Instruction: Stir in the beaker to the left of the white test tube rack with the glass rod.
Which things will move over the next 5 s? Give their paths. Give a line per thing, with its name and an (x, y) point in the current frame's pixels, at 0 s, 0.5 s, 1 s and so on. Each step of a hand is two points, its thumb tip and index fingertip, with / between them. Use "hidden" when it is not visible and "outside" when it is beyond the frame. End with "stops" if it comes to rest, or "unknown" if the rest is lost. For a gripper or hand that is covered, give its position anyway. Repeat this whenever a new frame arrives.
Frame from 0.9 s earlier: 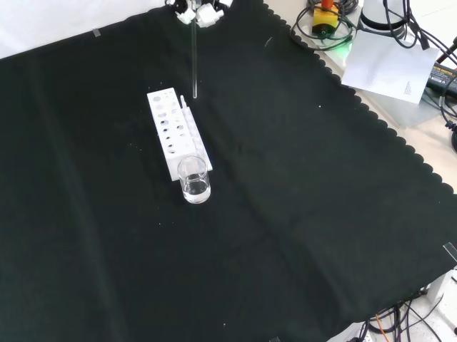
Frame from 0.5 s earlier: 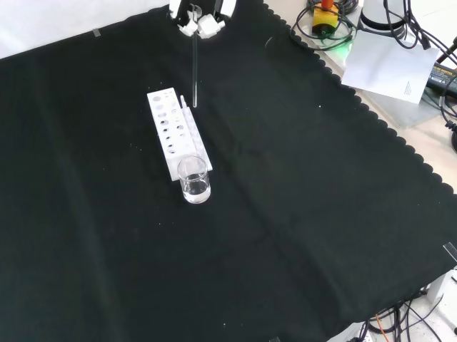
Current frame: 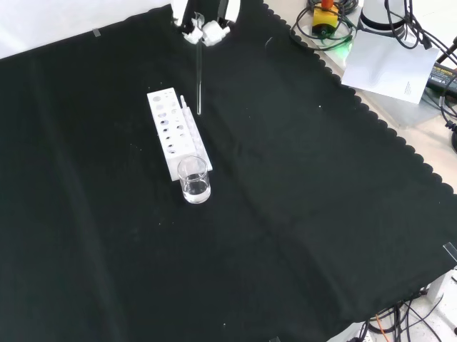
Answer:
glass stirring rod: (199, 65) (200, 85) (194, 105) (188, 126) (186, 140) (188, 148) (183, 145) (189, 144) (195, 149) (186, 147) (183, 145)
robot hand: (204, 36)/(196, 37) (205, 55)/(197, 56) (198, 77)/(190, 79) (192, 99)/(184, 102) (189, 114)/(181, 118) (190, 122)/(184, 126) (185, 116)/(177, 120) (191, 113)/(184, 117) (197, 122)/(191, 127) (188, 120)/(181, 124) (185, 118)/(178, 122)

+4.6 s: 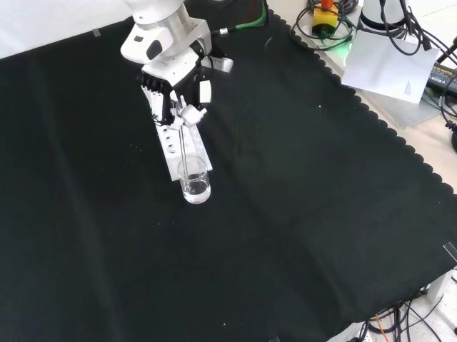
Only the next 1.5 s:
robot's hand: (183, 124) (187, 122) (198, 130) (185, 121)

